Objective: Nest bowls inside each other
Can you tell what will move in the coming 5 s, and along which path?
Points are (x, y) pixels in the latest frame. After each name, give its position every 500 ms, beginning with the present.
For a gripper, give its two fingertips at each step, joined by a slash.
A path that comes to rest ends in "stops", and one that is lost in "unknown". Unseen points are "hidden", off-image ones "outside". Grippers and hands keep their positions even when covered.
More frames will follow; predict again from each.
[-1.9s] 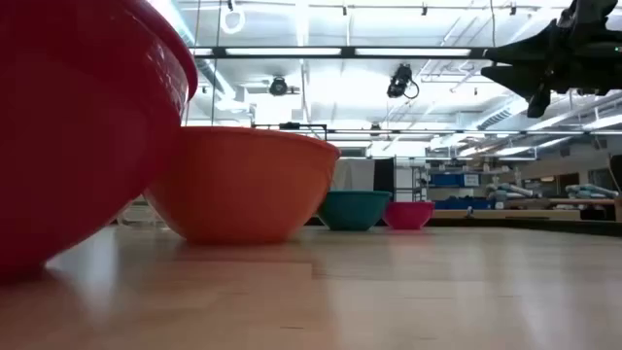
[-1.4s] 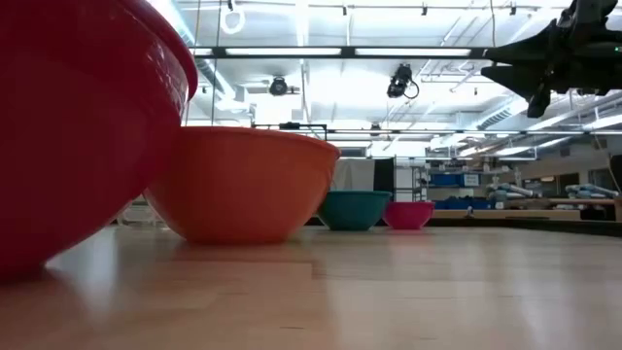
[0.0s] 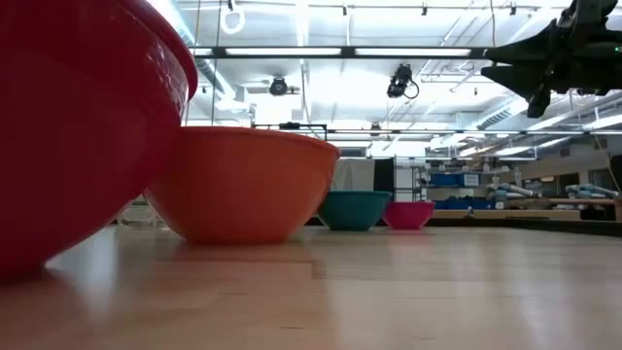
orange bowl: (236, 184) (236, 184) (236, 184) (236, 184) (236, 184) (236, 184) (236, 184) (236, 184) (236, 184) (251, 164) (249, 118)
robot's left gripper: (159, 103)/(153, 94) (159, 103)/(153, 94) (159, 100)/(154, 91) (160, 60)/(153, 42) (169, 30)/(159, 9) (193, 36)/(186, 16) outside (197, 22)/outside (157, 22)/outside (129, 13)/outside (50, 74)/(28, 47)
robot's right gripper: (485, 56)/(481, 71) (485, 56)/(481, 71) (488, 41)/(486, 56) (499, 19)/(496, 36) (422, 15)/(420, 30) (355, 79)/(355, 87) (320, 141)/(328, 146) (349, 146)/(335, 144) (351, 158)/(327, 142) (330, 193)/(323, 188) (326, 164)/(324, 162)

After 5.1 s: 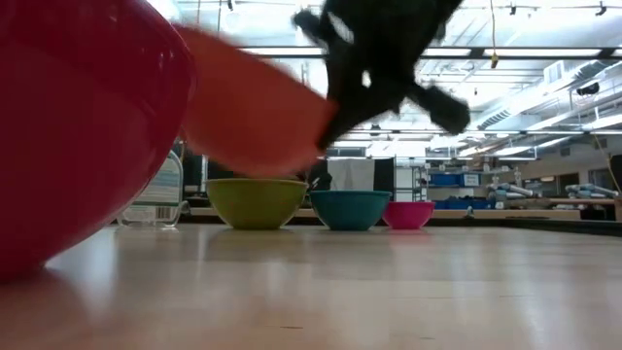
large red bowl: (49, 126) (49, 126) (49, 126) (80, 130) (119, 131) (135, 131) stops
orange bowl: (246, 105) (216, 10) hidden hidden hidden hidden hidden hidden hidden hidden hidden
teal bowl: (350, 210) (350, 210) (350, 210) (350, 210) (350, 210) (350, 210) (350, 210) (350, 210) (350, 210) (358, 210) (367, 210)
robot's left gripper: (28, 76)/(7, 49) (11, 43)/outside outside outside outside outside (125, 29)/(118, 11) (162, 38)/(163, 30) (169, 32)/(170, 19) (165, 33)/(165, 18) (169, 36)/(170, 22)
robot's right gripper: (317, 140)/(316, 139) outside outside (102, 40)/(101, 38) (130, 51)/(117, 47) outside (225, 8)/(222, 10) (300, 139)/(299, 137) (287, 185)/(283, 177) (286, 201)/(283, 196) (280, 174)/(279, 172)

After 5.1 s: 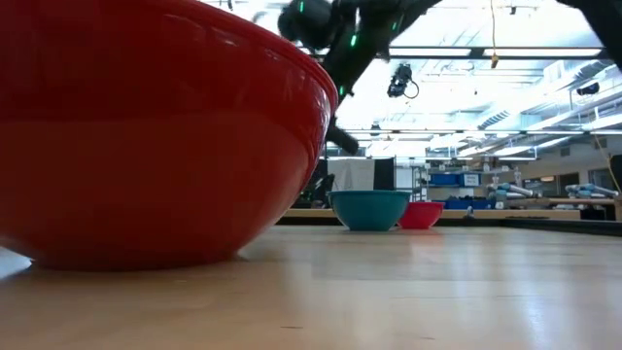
large red bowl: (138, 131) (138, 131) (138, 131) (143, 129) (152, 130) stops
teal bowl: (369, 210) (369, 210) (369, 210) (369, 210) (369, 210) (369, 210) (369, 208) (366, 204) (362, 210) (351, 205) (307, 66)
small pink bowl: (417, 215) (417, 215) (417, 215) (417, 215) (417, 215) (417, 215) (417, 215) (417, 215) (419, 215) (430, 215) (430, 215)
robot's left gripper: (169, 36)/(170, 23) (193, 2)/outside outside outside outside (199, 2)/outside (200, 19)/(198, 6) (208, 30)/(209, 20) (208, 30)/(208, 20) (205, 18)/(202, 2) (223, 17)/(224, 3)
robot's right gripper: (276, 159)/(275, 157) (269, 83)/(267, 81) (272, 88)/(267, 87) (239, 118)/(226, 111) (248, 55)/(218, 42) (309, 126)/(302, 116) (364, 180)/(361, 173) (380, 208)/(375, 200) (377, 205)/(373, 197) (364, 197)/(363, 196) (341, 71)/(340, 70)

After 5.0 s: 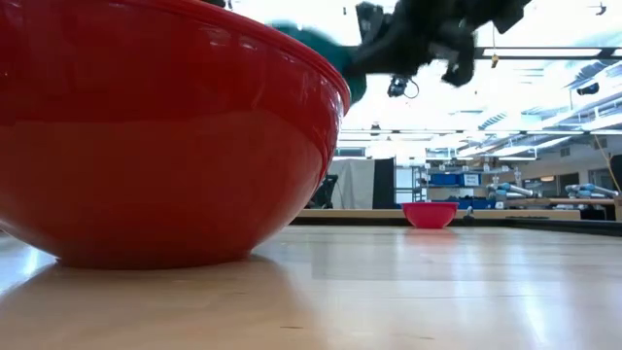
teal bowl: (307, 66) (246, 35) hidden hidden hidden hidden hidden hidden hidden hidden hidden
small pink bowl: (430, 215) (430, 215) (430, 215) (430, 215) (430, 215) (430, 215) (434, 215) (439, 214) (438, 214) (350, 147) (260, 23)
robot's left gripper: (223, 17)/(224, 3) outside outside outside outside (239, 9)/outside (238, 10)/outside (235, 15)/outside (234, 16)/outside (233, 13)/outside (231, 7)/outside
robot's right gripper: (341, 71)/(340, 70) (306, 37)/(303, 36) (253, 96)/(249, 94) (258, 105)/(241, 97) (277, 74)/(266, 63) (359, 173)/(359, 166) (419, 208)/(421, 199) (437, 215)/(439, 210) (433, 217)/(433, 217) (360, 148)/(359, 147) (292, 27)/(290, 27)

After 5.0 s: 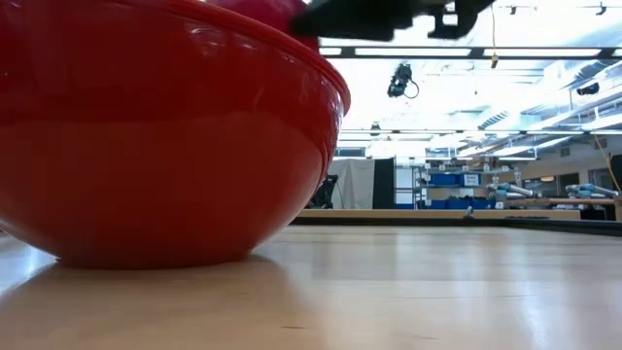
robot's left gripper: (231, 7)/outside (229, 10)/outside (227, 11)/outside outside (189, 31)/(179, 5) (164, 86)/(151, 63) (147, 115)/(128, 95) (144, 103)/(122, 80) stops
robot's right gripper: (292, 27)/(290, 27) (202, 96)/(200, 95) (226, 100)/(209, 97) (298, 38)/(292, 40) (382, 0)/(381, 6) (435, 26)/(433, 33) (456, 49)/(453, 57) stops

